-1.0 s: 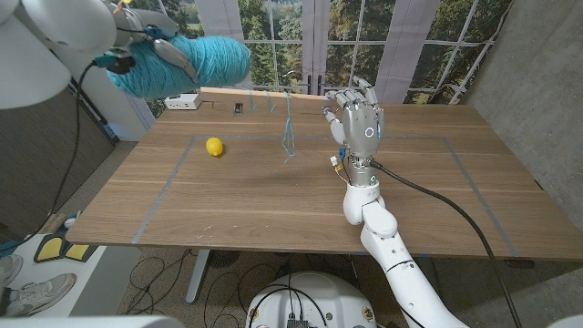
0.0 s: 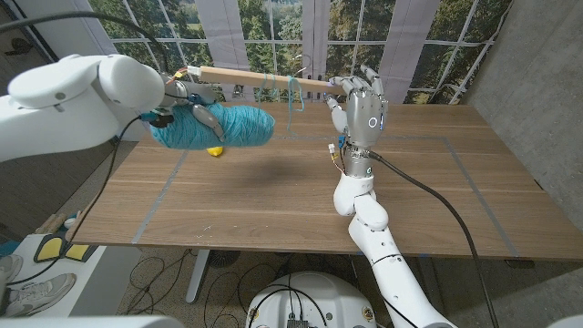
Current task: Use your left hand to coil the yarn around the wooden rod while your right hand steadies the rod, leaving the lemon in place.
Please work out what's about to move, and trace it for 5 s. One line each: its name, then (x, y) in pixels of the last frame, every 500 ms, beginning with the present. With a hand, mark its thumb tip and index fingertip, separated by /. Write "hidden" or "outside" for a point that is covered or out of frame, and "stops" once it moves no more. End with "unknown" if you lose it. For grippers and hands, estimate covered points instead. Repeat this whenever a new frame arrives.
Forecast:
turquoise yarn skein: (212, 127) (233, 140) (246, 142) (253, 130) (256, 108) (253, 91) (246, 78) (240, 76) (229, 87) (216, 104) (208, 121)
wooden clip hanger: (276, 85) (290, 79) (304, 80) (312, 85) (313, 90) (310, 92) (303, 92) (299, 94) (297, 104) (299, 120) (305, 138)
left robot hand: (223, 139)/(219, 108) (240, 154)/(239, 121) (251, 155)/(251, 123) (256, 144)/(257, 111) (260, 122)/(257, 87) (257, 106)/(250, 69) (249, 93)/(239, 55) (243, 91)/(231, 53) (234, 101)/(223, 66) (222, 115)/(212, 85) (214, 130)/(207, 104)
right robot hand: (327, 97)/(331, 80) (337, 90)/(341, 73) (349, 92)/(353, 77) (355, 97)/(359, 83) (355, 101)/(358, 87) (352, 103)/(354, 90) (345, 104)/(348, 91) (341, 106)/(343, 92) (339, 110)/(338, 95) (339, 121)/(337, 106) (345, 140)/(343, 126)

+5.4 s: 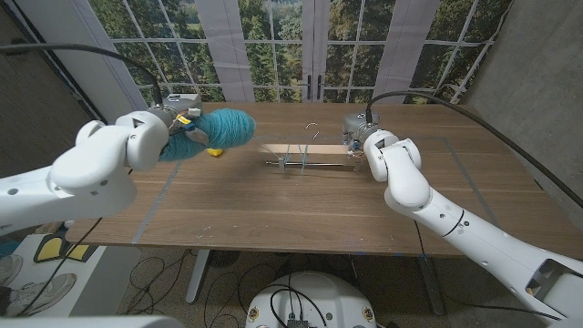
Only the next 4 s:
turquoise yarn skein: (202, 135) (208, 150) (216, 157) (219, 159) (219, 160) (220, 162) stops
wooden clip hanger: (310, 153) (316, 167) (317, 174) (316, 176) (316, 175) stops
left robot hand: (208, 142)/(202, 119) (212, 156)/(206, 134) (219, 165)/(216, 143) (223, 168)/(221, 144) (229, 166)/(222, 137) (234, 165)/(223, 129) (237, 157)/(222, 120) (226, 125)/(212, 102) (222, 106)/(207, 86)
right robot hand: (350, 155)/(347, 142) (352, 168)/(348, 150) (351, 177)/(347, 156) (349, 179)/(346, 158) (344, 175)/(344, 155) (340, 170)/(341, 151) (333, 164)/(338, 146) (320, 150)/(328, 131) (313, 120)/(322, 100)

